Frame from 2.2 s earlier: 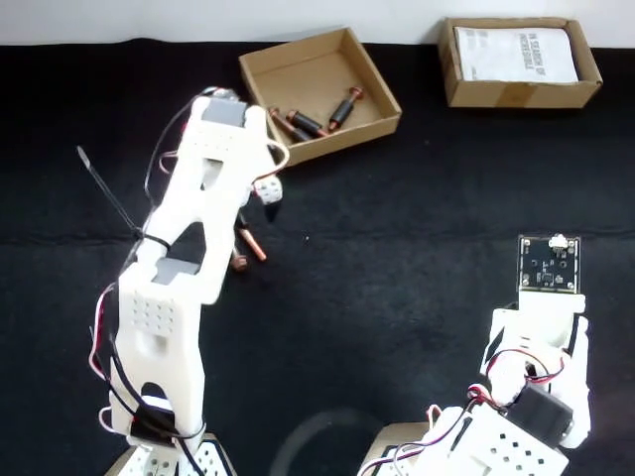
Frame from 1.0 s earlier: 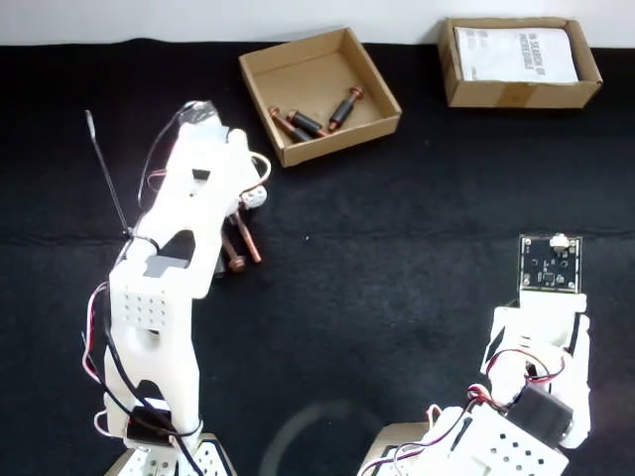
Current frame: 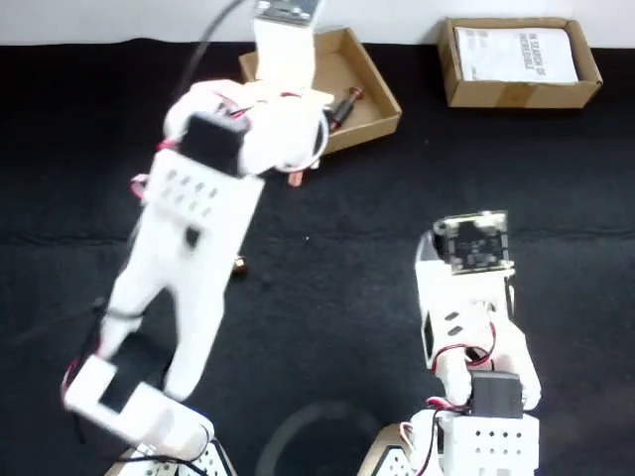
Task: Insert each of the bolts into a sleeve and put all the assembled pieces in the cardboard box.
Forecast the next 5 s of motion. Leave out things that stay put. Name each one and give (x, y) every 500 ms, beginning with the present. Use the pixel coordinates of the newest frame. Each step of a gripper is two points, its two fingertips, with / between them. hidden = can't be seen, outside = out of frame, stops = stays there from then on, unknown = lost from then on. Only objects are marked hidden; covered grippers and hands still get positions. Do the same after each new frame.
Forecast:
copper bolt: (300, 152) (268, 154) (354, 155) (388, 150) (393, 160) (393, 161) (389, 171) (376, 200) (378, 218) hidden hidden
black sleeve: (440, 234) (387, 213) (371, 217) hidden hidden hidden hidden hidden (377, 222) hidden hidden
left gripper: (295, 141)/(309, 143) (257, 132)/(281, 138) (345, 126)/(372, 138) (380, 122)/(406, 134) (385, 134)/(410, 145) (385, 134)/(412, 146) (381, 143)/(407, 156) (367, 177)/(391, 187) (338, 205)/(409, 248) (255, 244)/(311, 271) (171, 282)/(212, 295)
right gripper: (428, 233)/(451, 233) (370, 204)/(399, 208) (354, 216)/(384, 210) (355, 216)/(384, 210) (358, 215)/(387, 210) (362, 214)/(391, 210) (361, 213)/(391, 210) (354, 214)/(383, 210) (360, 209)/(391, 210) (352, 146)/(380, 145) (345, 82)/(370, 80)

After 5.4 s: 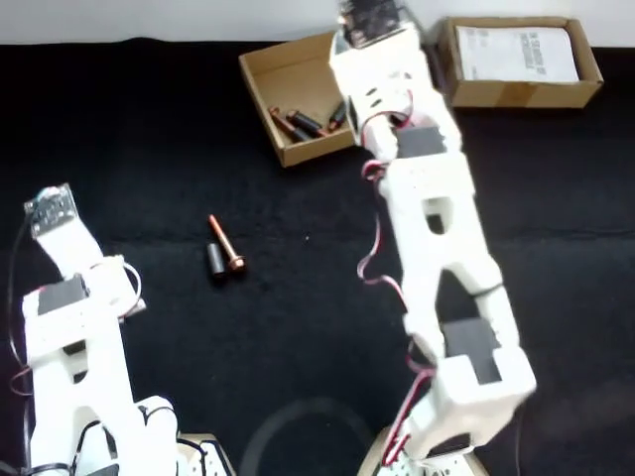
copper bolt: hidden (337, 81) (350, 104) hidden (351, 106) stops
black sleeve: hidden (342, 83) (359, 109) hidden (363, 113) stops
left gripper: (104, 312)/(134, 313) (104, 322)/(131, 319) (104, 322)/(131, 319) (104, 322)/(131, 319) (104, 322)/(131, 319) (104, 322)/(131, 319) (104, 322)/(131, 319) (104, 322)/(131, 319) (109, 316)/(134, 316) (132, 286)/(151, 298) (155, 255)/(167, 280)
right gripper: (338, 32)/(361, 28) (332, 87)/(349, 69) (339, 111)/(350, 85) (331, 96)/(347, 86) (296, 134)/(322, 129) (198, 243)/(224, 238) (201, 249)/(225, 244) (203, 255)/(226, 250) (233, 246)/(256, 240) (378, 176)/(402, 166) (523, 105)/(547, 91)

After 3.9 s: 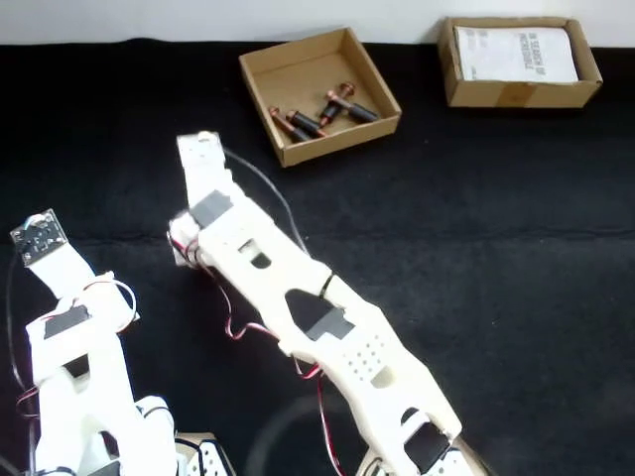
left gripper: (104, 322)/(131, 319) (127, 292)/(147, 301) (150, 261)/(164, 283) (170, 250)/(178, 280) (185, 266)/(189, 300) (199, 263)/(205, 297) (214, 247)/(225, 279) (229, 231)/(245, 261) (226, 224)/(240, 252) (218, 218)/(228, 245) (243, 202)/(256, 229)
right gripper: (204, 260)/(227, 255) (349, 190)/(373, 180) (494, 119)/(518, 106) (580, 77)/(605, 61) outside outside outside outside outside outside outside

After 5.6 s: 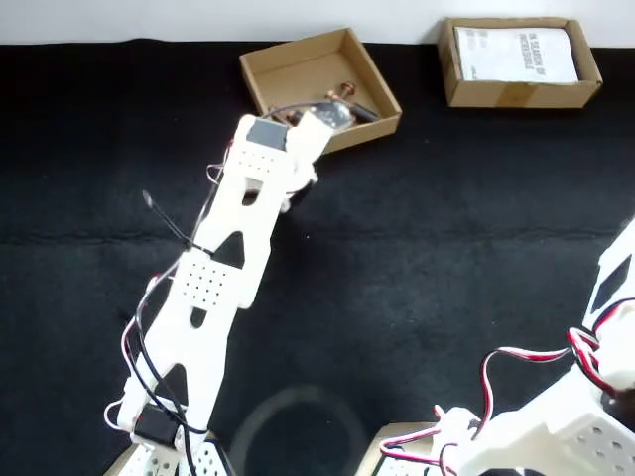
copper bolt: hidden (264, 177) (263, 177) (263, 175) hidden hidden hidden hidden (155, 111) (225, 156) (292, 150)
black sleeve: hidden hidden (631, 249) (628, 246) (610, 235) (577, 220) (522, 218) (432, 237) (342, 255) (322, 247) (313, 229)
left gripper: (272, 183)/(289, 209) (255, 173)/(265, 199) (244, 165)/(251, 182) (255, 168)/(260, 183) (257, 156)/(261, 170) (251, 136)/(257, 149) (229, 118)/(240, 128) (183, 102)/(205, 110) (136, 86)/(170, 91) (210, 133)/(241, 139) (279, 126)/(306, 133)
right gripper: outside (633, 220)/(633, 230) (622, 235)/(633, 248) (619, 233)/(633, 246) (599, 221)/(617, 235) (561, 208)/(587, 223) (503, 210)/(534, 220) (413, 233)/(444, 233) (323, 257)/(354, 246) (304, 248)/(334, 238) (296, 233)/(325, 219)

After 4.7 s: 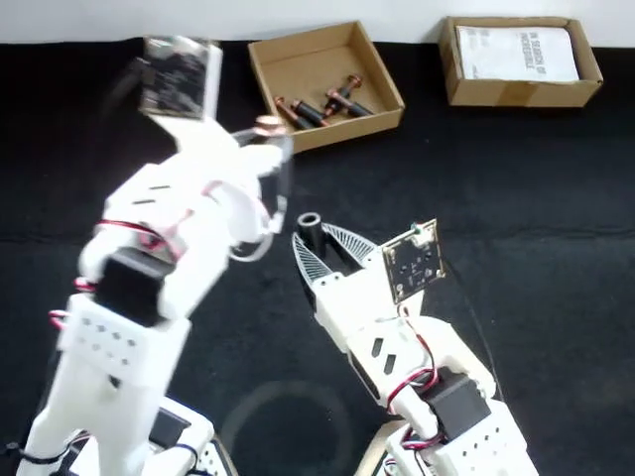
copper bolt: (270, 153) (307, 148) (311, 150) (316, 153) (319, 154) (317, 152) (317, 152) (323, 166) (326, 183) (323, 208) (346, 208)
black sleeve: (312, 233) (315, 226) (318, 224) (322, 223) (325, 221) (325, 221) (325, 221) (329, 221) (331, 221) (324, 216) (346, 210)
left gripper: (256, 130)/(286, 136) (294, 124)/(319, 131) (299, 126)/(325, 134) (304, 128)/(330, 137) (307, 129)/(334, 138) (304, 127)/(331, 136) (304, 127)/(331, 135) (311, 141)/(338, 150) (315, 161)/(341, 169) (307, 190)/(398, 223) (238, 226)/(358, 249)
right gripper: (295, 234)/(323, 224) (298, 232)/(325, 216) (302, 230)/(329, 214) (305, 229)/(333, 211) (308, 227)/(335, 209) (308, 227)/(335, 210) (308, 227)/(335, 210) (313, 225)/(340, 209) (316, 224)/(342, 209) (312, 222)/(337, 208) (330, 203)/(360, 198)

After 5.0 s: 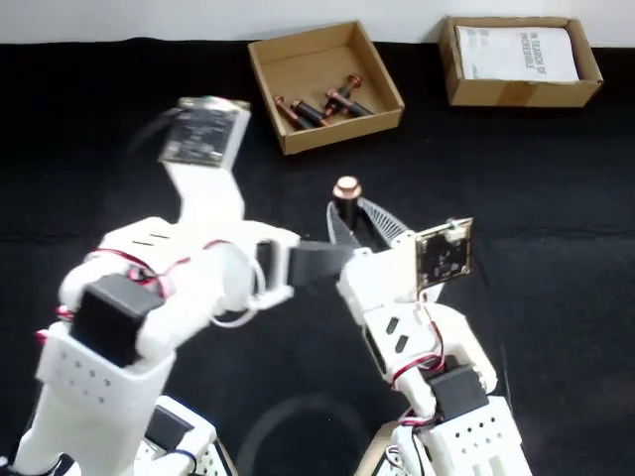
copper bolt: (350, 105) hidden hidden hidden hidden hidden (361, 94) stops
black sleeve: (360, 111) hidden hidden hidden hidden hidden hidden hidden hidden (372, 102) (372, 102)
copper bolt: (346, 208) (345, 122) (343, 53) hidden hidden hidden (353, 102) stops
black sleeve: (346, 210) (345, 123) (343, 54) hidden hidden hidden (349, 111) stops
left gripper: (238, 226)/(358, 249) (194, 241)/(271, 247) (159, 256)/(203, 247) (159, 271)/(213, 258) (159, 286)/(223, 268) (156, 287)/(226, 266) (151, 277)/(223, 256) (143, 275)/(223, 258) (132, 278)/(223, 268) (134, 289)/(228, 282) (153, 309)/(240, 303)
right gripper: (330, 203)/(360, 198) (327, 119)/(358, 114) (324, 54)/(357, 50) (325, 68)/(358, 65) (325, 82)/(360, 81) (333, 71)/(366, 69) (347, 45)/(374, 40) (374, 74)/(405, 69) (411, 140)/(452, 137) (426, 205)/(470, 203) (409, 270)/(445, 266)

